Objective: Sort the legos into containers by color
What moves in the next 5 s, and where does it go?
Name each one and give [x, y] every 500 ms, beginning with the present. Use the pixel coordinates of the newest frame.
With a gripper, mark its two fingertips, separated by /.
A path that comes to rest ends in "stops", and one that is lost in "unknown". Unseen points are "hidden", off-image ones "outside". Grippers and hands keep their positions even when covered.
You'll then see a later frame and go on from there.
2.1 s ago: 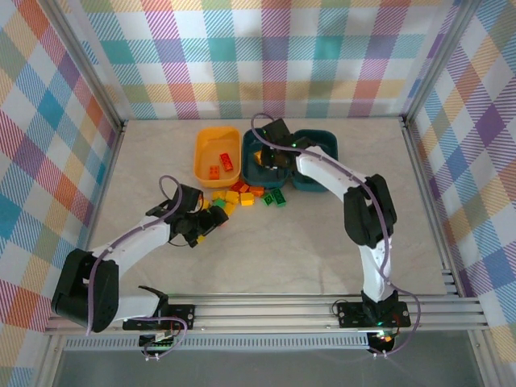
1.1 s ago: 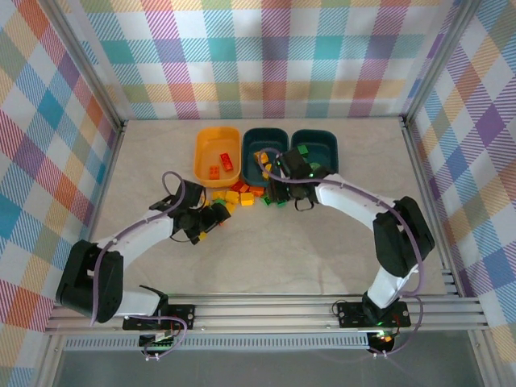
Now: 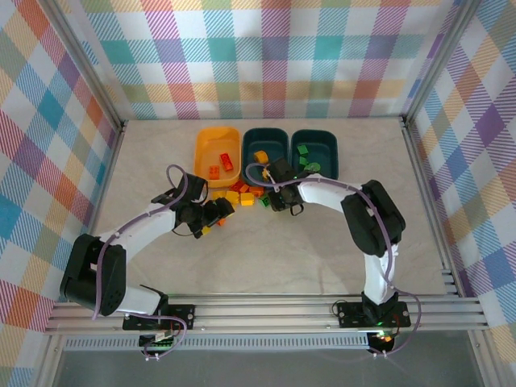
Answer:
square green brick: [265, 200] [265, 200] [265, 200] hidden hidden hidden hidden hidden hidden hidden [316, 164]
robot's left gripper: [211, 228]/[231, 214] [215, 224]/[235, 210] [212, 230]/[231, 215] [212, 229]/[231, 214] [193, 222]/[209, 203] [189, 226]/[205, 205] [190, 226]/[205, 206] [192, 225]/[208, 206] [204, 230]/[223, 214] [206, 228]/[225, 214] [207, 219]/[227, 213]
robot's right gripper: [276, 203]/[283, 200] [296, 170]/[303, 169] [310, 158]/[317, 159] [305, 153]/[318, 155] [265, 184]/[281, 180] [257, 204]/[275, 196] [260, 201]/[269, 197] [273, 173]/[281, 171] [312, 158]/[322, 159] [310, 166]/[328, 167] [312, 192]/[330, 195]

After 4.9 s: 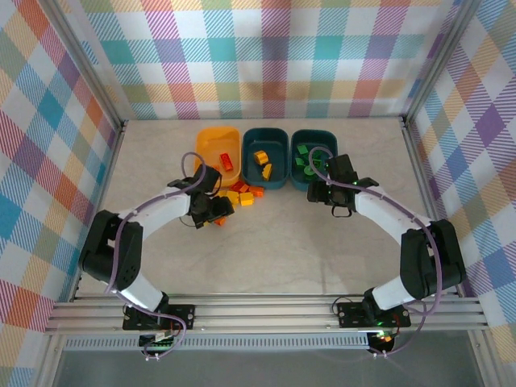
small orange brick: [219, 219] [219, 219] [221, 221] [223, 223] [225, 224] hidden [224, 170] [228, 174] stops
robot's left gripper: [209, 221]/[228, 213] [208, 213]/[228, 210] [224, 221]/[242, 220] [220, 225]/[236, 224] [230, 224]/[238, 223] [226, 154]/[233, 151] [215, 164]/[230, 156] [189, 201]/[210, 187] [172, 247]/[191, 226] [174, 245]/[193, 225] [174, 243]/[193, 223]
robot's right gripper: [312, 193]/[330, 196] [311, 189]/[330, 192] [312, 189]/[330, 192] [312, 190]/[330, 192] [312, 191]/[330, 194] [312, 194]/[330, 197] [309, 196]/[328, 199] [246, 218]/[264, 214] [212, 212]/[229, 201] [212, 211]/[228, 199] [216, 208]/[227, 201]

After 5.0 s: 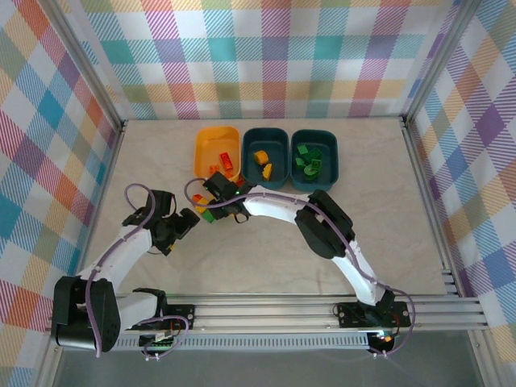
green brick: [208, 215] [208, 215] [209, 216] [209, 217] [209, 217] [208, 218] [234, 204] [293, 167] hidden hidden [324, 180]
robot's left gripper: [174, 243]/[193, 223] [178, 242]/[197, 222] [189, 238]/[207, 219] [194, 236]/[213, 218] [202, 224]/[217, 208] [204, 224]/[212, 216] [220, 215]/[225, 211] [290, 161]/[296, 158] [309, 170]/[321, 167] [282, 158]/[302, 154] [178, 241]/[198, 221]
robot's right gripper: [216, 208]/[227, 201] [229, 191]/[240, 185] [310, 162]/[321, 165] [307, 165]/[325, 169] [314, 188]/[333, 193] [316, 191]/[335, 196] [318, 188]/[338, 193] [332, 187]/[351, 196] [336, 190]/[356, 199] [299, 193]/[320, 194] [238, 208]/[261, 207]

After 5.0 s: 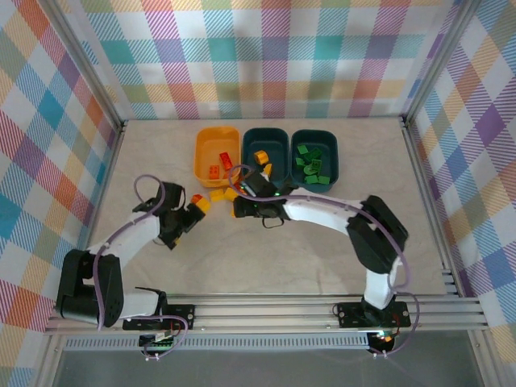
yellow brick: [236, 210] hidden hidden hidden hidden [254, 170] stops
yellow brick: [202, 206] [202, 206] [202, 206] [203, 206] [204, 207] [204, 207] [202, 208] hidden [264, 164] stops
robot's left gripper: [179, 238]/[199, 218] [172, 243]/[193, 223] [173, 244]/[193, 223] [182, 223]/[201, 205] [196, 216]/[211, 202] [197, 215]/[210, 204] [200, 214]/[209, 207] [234, 179]/[243, 174] [258, 163]/[272, 157] [229, 162]/[253, 153] [177, 241]/[198, 223]
robot's right gripper: [240, 208]/[263, 206] [227, 211]/[247, 211] [235, 211]/[244, 210] [241, 182]/[249, 181] [255, 167]/[274, 167] [263, 169]/[284, 169] [270, 181]/[291, 182] [285, 187]/[307, 189] [300, 189]/[323, 192] [272, 203]/[295, 202] [235, 201]/[255, 199]

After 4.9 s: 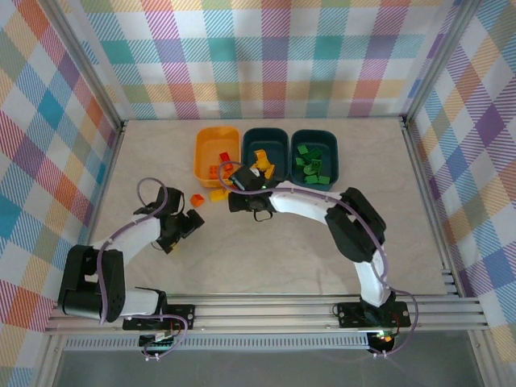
robot's left gripper: [176, 242]/[197, 224] [179, 237]/[200, 218] [180, 234]/[199, 215] [200, 225]/[221, 212] [213, 210]/[235, 202] [221, 197]/[240, 194] [223, 198]/[238, 197] [227, 196]/[239, 196] [227, 198]/[237, 198] [245, 172]/[254, 171] [256, 165]/[276, 164]
robot's right gripper: [236, 202]/[257, 200] [241, 201]/[255, 199] [250, 204]/[261, 203] [269, 159]/[280, 160] [269, 162]/[288, 163] [291, 186]/[312, 189] [293, 190]/[314, 192] [293, 190]/[313, 193] [293, 188]/[313, 191] [298, 189]/[318, 193] [303, 191]/[324, 196]

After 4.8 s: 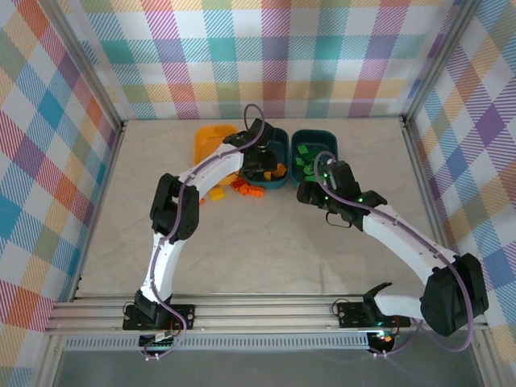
yellow brick: [216, 193] hidden hidden hidden hidden hidden hidden [260, 152] stops
robot's left gripper: [259, 166]/[271, 165] [224, 173]/[250, 168] [202, 202]/[224, 194] [209, 201]/[227, 194] [215, 199]/[224, 196] [246, 167]/[256, 165] [258, 162]/[279, 158] [184, 198]/[206, 184] [188, 210]/[204, 198] [192, 205]/[199, 200] [186, 200]/[200, 188]
robot's right gripper: [302, 191]/[323, 195] [302, 191]/[323, 195] [294, 196]/[314, 200] [294, 196]/[314, 200] [292, 193]/[312, 197] [291, 198]/[311, 201] [299, 202]/[320, 207] [296, 199]/[316, 204] [287, 202]/[307, 205] [282, 199]/[303, 202] [279, 200]/[299, 202]

